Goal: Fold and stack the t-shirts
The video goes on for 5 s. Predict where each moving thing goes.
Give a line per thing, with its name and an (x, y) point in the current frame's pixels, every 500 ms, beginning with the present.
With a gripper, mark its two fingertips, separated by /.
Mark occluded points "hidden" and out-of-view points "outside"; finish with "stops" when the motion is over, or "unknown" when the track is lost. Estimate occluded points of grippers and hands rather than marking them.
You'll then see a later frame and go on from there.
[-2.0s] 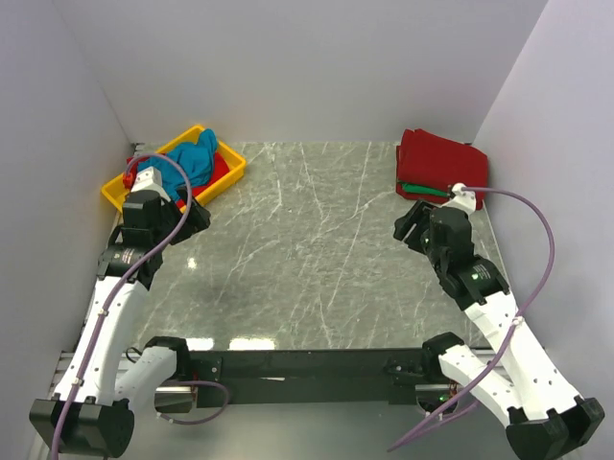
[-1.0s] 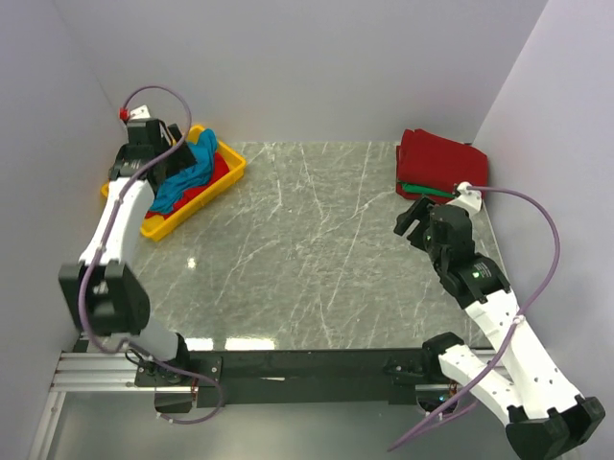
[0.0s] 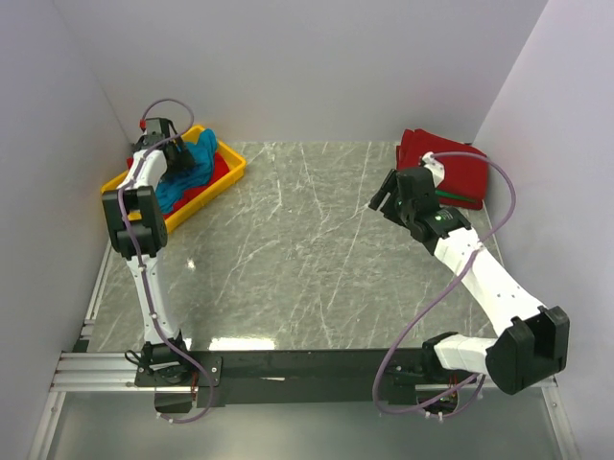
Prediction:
teal t-shirt: (180, 171) (180, 169) (181, 156) (202, 134) (260, 168) (282, 236) (280, 262) (280, 262) (280, 262) (286, 257) (311, 240)
robot's left gripper: (172, 178)/(191, 168) (180, 168)/(180, 168) (177, 125)/(177, 125) (219, 86)/(219, 86) (222, 51)/(222, 51) (235, 224)/(257, 215) (227, 244)/(252, 235) (225, 248)/(249, 240) (224, 259)/(247, 251) (237, 257)/(237, 257) (224, 222)/(224, 222)
robot's right gripper: (374, 199)/(395, 211) (367, 196)/(386, 207) (364, 199)/(382, 210) (369, 215)/(387, 224) (379, 219)/(397, 229) (381, 239)/(398, 250) (349, 283)/(367, 288) (339, 286)/(357, 289) (340, 291)/(350, 293) (343, 291)/(343, 291) (385, 226)/(385, 226)

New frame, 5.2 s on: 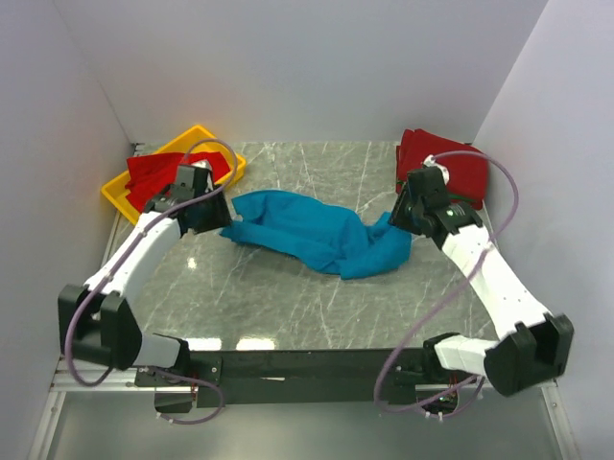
teal t-shirt: (319, 234) (323, 241) (323, 241) (323, 241) (322, 240) (312, 240) (310, 240) (307, 236) (299, 226) stops
robot's left gripper: (214, 228)/(232, 223) (213, 260)/(233, 254) (220, 251)/(236, 246) (221, 246)/(232, 243) (234, 245)/(235, 244) (210, 227)/(210, 227) (213, 227)/(213, 227) (210, 226)/(210, 226) (190, 205)/(190, 205) (198, 217)/(198, 217) (198, 216)/(198, 216)
robot's right gripper: (390, 219)/(401, 223) (382, 249)/(397, 255) (380, 253)/(394, 260) (379, 253)/(393, 260) (378, 254)/(392, 260) (382, 275)/(396, 283) (384, 291)/(397, 299) (388, 289)/(388, 289) (406, 247)/(406, 247) (388, 212)/(388, 212) (374, 209)/(383, 212)

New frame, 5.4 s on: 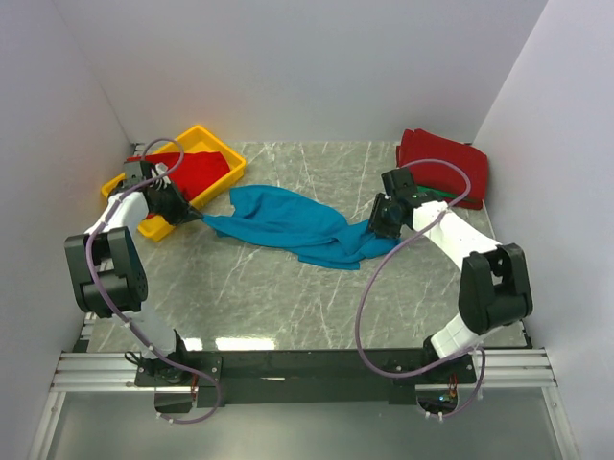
teal t-shirt: (301, 226) (301, 226) (301, 226) (301, 226) (301, 226) (304, 225) (307, 238) stops
robot's right gripper: (367, 232)/(376, 235) (369, 233)/(375, 236) (373, 230)/(380, 233) (370, 227)/(376, 229) (375, 228)/(375, 228) (395, 211)/(395, 211) (397, 288)/(407, 294) (391, 291)/(401, 297) (392, 289)/(400, 295) (395, 291)/(397, 293) (395, 282)/(395, 282)

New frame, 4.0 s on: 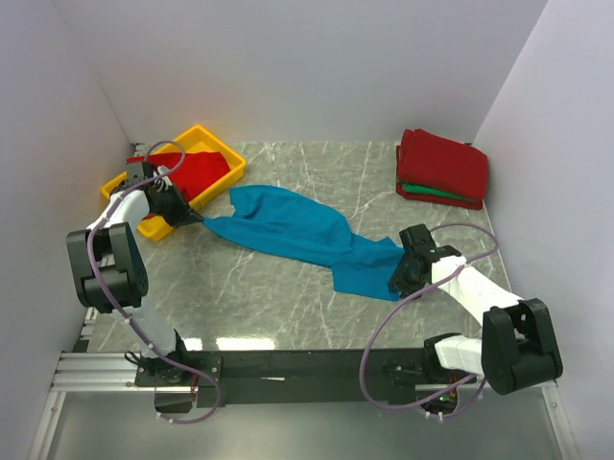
teal t-shirt: (307, 239) (306, 237) (305, 236) (308, 207) (318, 154) (335, 148) (343, 216) (328, 194) (338, 146) (335, 175) (322, 219)
robot's left gripper: (203, 219)/(203, 219) (203, 219)/(203, 219) (203, 219)/(203, 219) (214, 168)/(214, 168) (201, 86)/(201, 86) (136, 80)/(136, 80) (169, 90)/(169, 90) (192, 107)/(192, 107) (140, 101)/(140, 101) (80, 113)/(80, 113) (177, 143)/(177, 142)
robot's right gripper: (392, 289)/(400, 295) (395, 291)/(397, 293) (395, 282)/(395, 282) (412, 192)/(412, 192) (446, 81)/(446, 81) (544, 71)/(544, 71) (532, 63)/(532, 63) (465, 78)/(465, 78) (516, 76)/(516, 76) outside (464, 76)/(464, 76)

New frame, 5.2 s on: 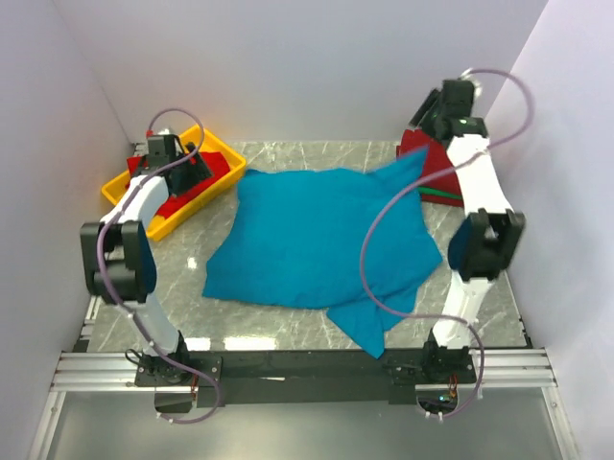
teal t-shirt: (328, 246) (339, 241) (342, 240) (342, 240) (340, 237) (337, 234) stops
robot's left gripper: (191, 186)/(212, 174) (208, 180)/(231, 168) (241, 198)/(264, 189) (249, 214)/(270, 205) (249, 217)/(270, 209) (241, 208)/(262, 199) (215, 204)/(240, 195) (193, 249)/(208, 243) (199, 244)/(212, 238) (203, 247)/(211, 243) (208, 238)/(208, 238)
robot's right gripper: (415, 121)/(432, 132) (397, 158)/(420, 171) (389, 223)/(411, 238) (381, 235)/(402, 250) (369, 233)/(389, 246) (363, 224)/(383, 237) (357, 214)/(378, 227) (356, 213)/(377, 227) (357, 228)/(379, 241) (355, 230)/(377, 243) (350, 250)/(373, 261)

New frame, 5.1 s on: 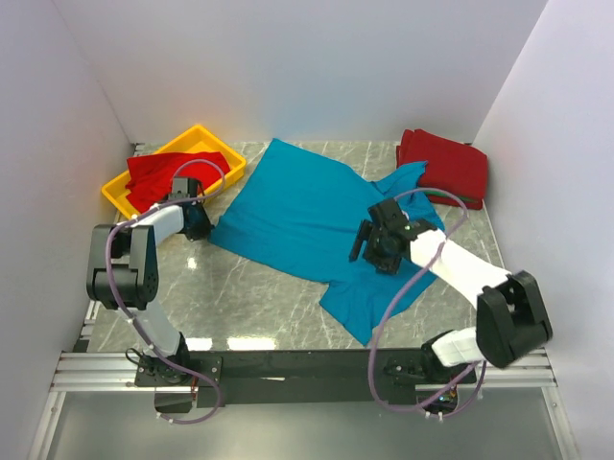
teal t-shirt: (337, 232) (337, 232) (337, 232) (337, 232) (337, 232) (335, 232) (329, 233) (327, 231) (331, 229) (334, 224) (335, 217)
robot's left gripper: (208, 236)/(208, 236) (208, 234)/(208, 234) (209, 232)/(209, 232) (209, 232)/(209, 232) (209, 232)/(209, 232) (209, 232)/(209, 232) (197, 237)/(197, 237) (196, 243)/(196, 243) (211, 211)/(211, 211) (223, 194)/(223, 194) (233, 178)/(233, 178)
robot's right gripper: (351, 260)/(375, 270) (355, 309)/(369, 313) (348, 338)/(362, 341) (354, 346)/(369, 350) (356, 345)/(361, 347) (356, 342)/(356, 342) (349, 348)/(349, 348) (348, 333)/(348, 333) (367, 308)/(367, 308) (385, 277)/(385, 277) (400, 255)/(400, 255)

